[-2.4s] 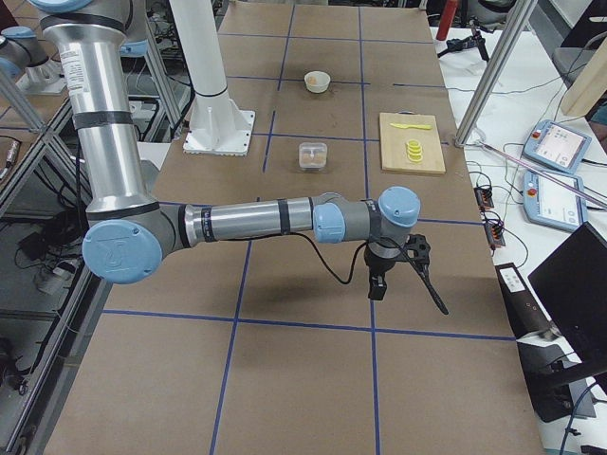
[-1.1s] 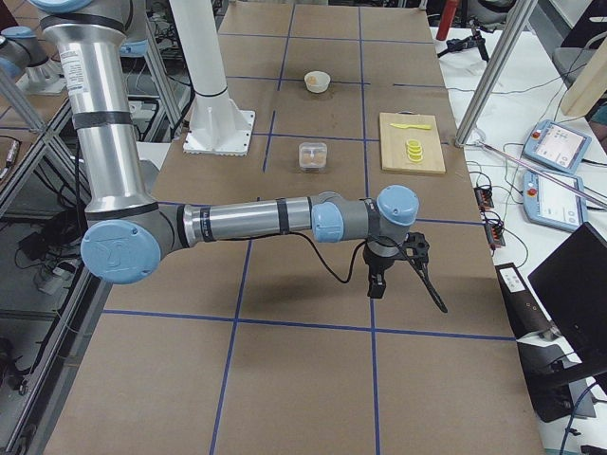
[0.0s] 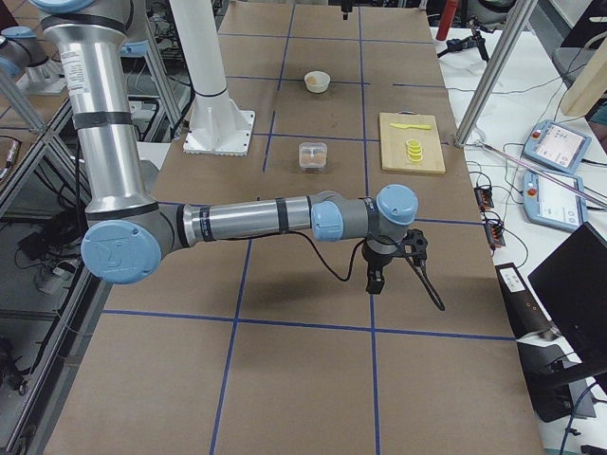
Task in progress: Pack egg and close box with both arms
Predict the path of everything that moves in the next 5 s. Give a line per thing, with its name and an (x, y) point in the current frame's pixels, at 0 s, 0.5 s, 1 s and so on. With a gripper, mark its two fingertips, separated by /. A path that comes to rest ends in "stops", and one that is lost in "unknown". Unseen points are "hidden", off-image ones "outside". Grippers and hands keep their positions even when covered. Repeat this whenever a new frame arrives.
robot's left gripper: (349, 13)/(345, 20) (335, 47)/(339, 56) (321, 66)/(330, 76) (314, 68)/(323, 80) (311, 70)/(318, 81) (311, 73)/(318, 83) (311, 74)/(317, 83) (310, 75)/(316, 84) stops

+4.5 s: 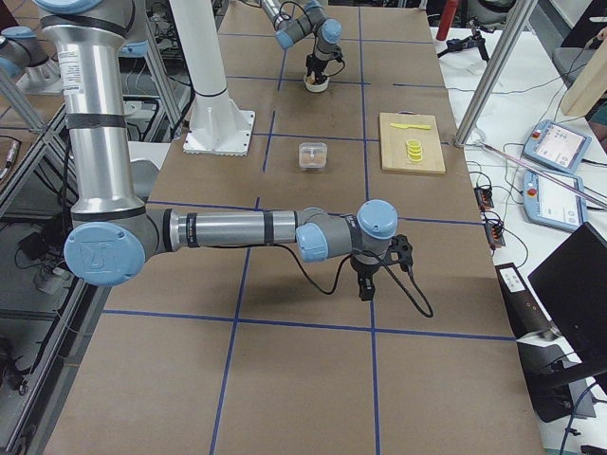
brown egg: (314, 81) (314, 80) (316, 80) (322, 83) (329, 86) (322, 110) (316, 129) (315, 135) (314, 141) (311, 144) (308, 146)
robot's left gripper: (308, 77)/(314, 86) (308, 78)/(313, 86) (307, 73)/(312, 81) (312, 72)/(317, 81) (327, 84)/(331, 91) (325, 108)/(326, 113) (316, 132)/(315, 136) (315, 138)/(314, 143) (316, 141)/(314, 145) (312, 142)/(310, 146) (309, 143)/(308, 147)
robot's right gripper: (358, 266)/(363, 296) (358, 266)/(363, 296) (358, 266)/(363, 295) (357, 264)/(362, 294) (357, 263)/(362, 292) (356, 257)/(361, 287) stops

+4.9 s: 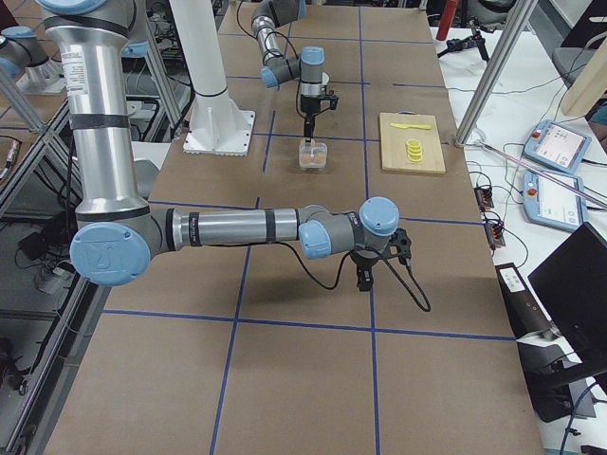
robot's left gripper: (309, 143)/(308, 147) (310, 142)/(307, 147) (311, 139)/(308, 146) (321, 114)/(319, 120) (345, 74)/(341, 81) (360, 45)/(354, 52) (365, 38)/(359, 46) (370, 29)/(364, 37) (376, 6)/(368, 15) outside outside
robot's right gripper: (356, 256)/(361, 286) (356, 256)/(361, 286) (357, 255)/(361, 285) (357, 239)/(359, 267) (348, 208)/(348, 231) (334, 191)/(334, 194) (321, 152)/(321, 152) (321, 128)/(321, 128) (345, 161)/(342, 174) (360, 210)/(363, 236) (361, 234)/(366, 263)

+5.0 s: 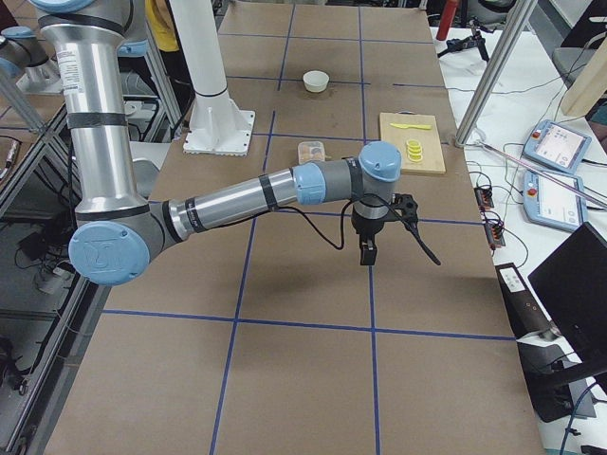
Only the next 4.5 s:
robot's right gripper: (361, 235)/(365, 263) (356, 240)/(361, 269) (354, 251)/(358, 280) (353, 254)/(357, 283) (353, 252)/(357, 282) (357, 247)/(361, 277) (357, 247)/(361, 276) (358, 247)/(363, 277) (362, 254)/(368, 283) (364, 252)/(371, 281)

